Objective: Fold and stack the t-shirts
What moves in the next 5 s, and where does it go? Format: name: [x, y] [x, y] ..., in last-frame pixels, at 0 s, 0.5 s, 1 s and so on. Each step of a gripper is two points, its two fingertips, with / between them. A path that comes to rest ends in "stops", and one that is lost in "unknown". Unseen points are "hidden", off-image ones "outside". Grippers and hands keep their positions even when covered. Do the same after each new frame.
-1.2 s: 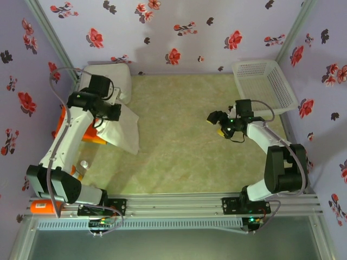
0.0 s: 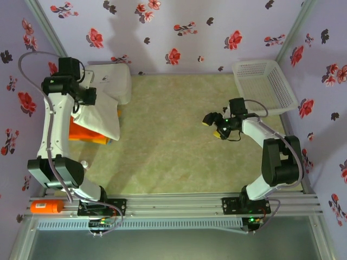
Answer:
folded white t-shirt: [98, 114] [98, 114] [97, 114] [94, 116] [92, 114] [90, 116] [89, 117] [87, 119] stops
robot's left gripper: [88, 99]/[90, 99] [89, 98]/[91, 98] [89, 99]/[90, 99] [81, 100]/[83, 100] [75, 99]/[77, 99] [72, 97]/[74, 97] [68, 99]/[69, 99] [51, 98]/[73, 99] [63, 101]/[85, 99] [82, 118]/[102, 114] [88, 122]/[107, 119]
robot's right gripper: [204, 123]/[213, 133] [202, 125]/[211, 134] [200, 124]/[211, 133] [200, 124]/[210, 133] [199, 125]/[209, 134] [199, 127]/[209, 136] [199, 129]/[209, 138] [200, 129]/[210, 138] [204, 124]/[220, 133] [233, 109]/[253, 115] [241, 119]/[260, 124]

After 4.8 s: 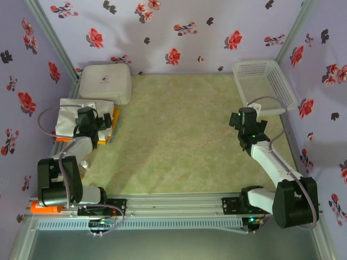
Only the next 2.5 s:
robot's left gripper: [86, 119]/[105, 116] [89, 122]/[109, 120] [93, 120]/[112, 119] [90, 126]/[109, 122] stops

